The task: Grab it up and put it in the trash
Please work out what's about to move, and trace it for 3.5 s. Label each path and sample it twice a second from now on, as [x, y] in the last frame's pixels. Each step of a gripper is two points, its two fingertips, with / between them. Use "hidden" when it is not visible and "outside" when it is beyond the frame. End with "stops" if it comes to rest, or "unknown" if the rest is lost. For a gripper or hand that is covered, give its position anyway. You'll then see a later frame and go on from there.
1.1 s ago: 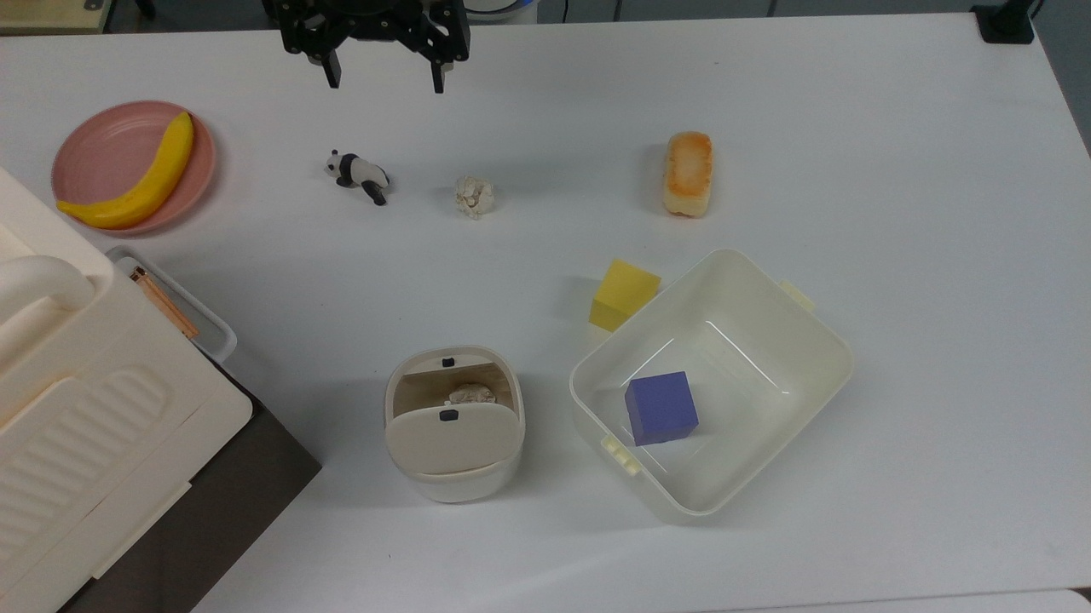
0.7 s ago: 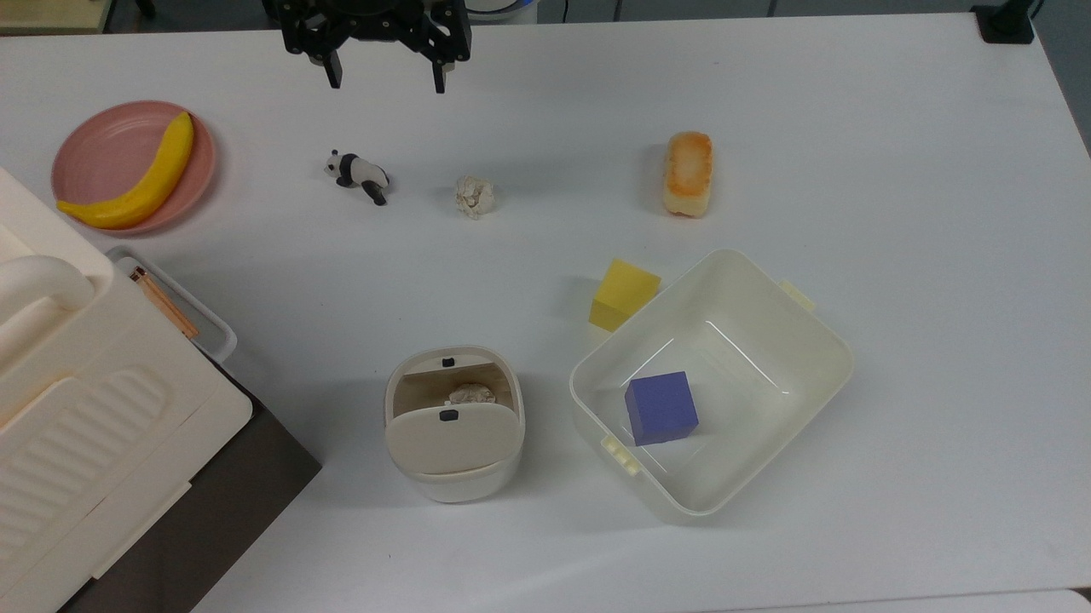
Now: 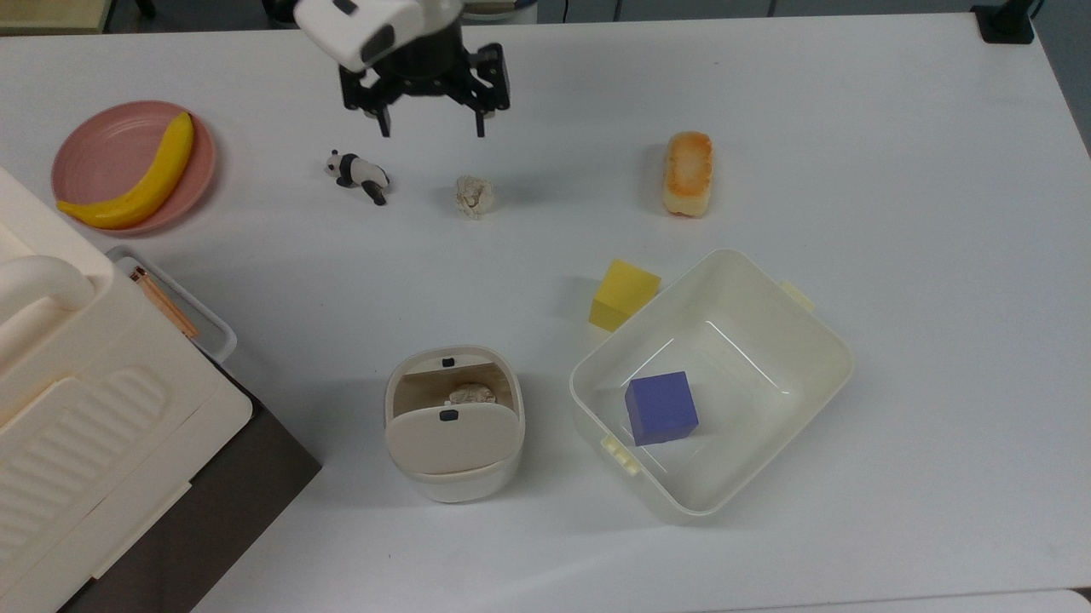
crumpled paper ball: [474, 196] [474, 196] [474, 196] [472, 203] [460, 226] [445, 272] [440, 317] hidden
gripper: [392, 131]/[477, 131] [434, 153]/[508, 150] [437, 186]/[505, 182] [462, 204]/[488, 202] [456, 223]/[474, 223] [431, 275]/[450, 275] [424, 364]/[462, 363] [397, 351]/[493, 349]

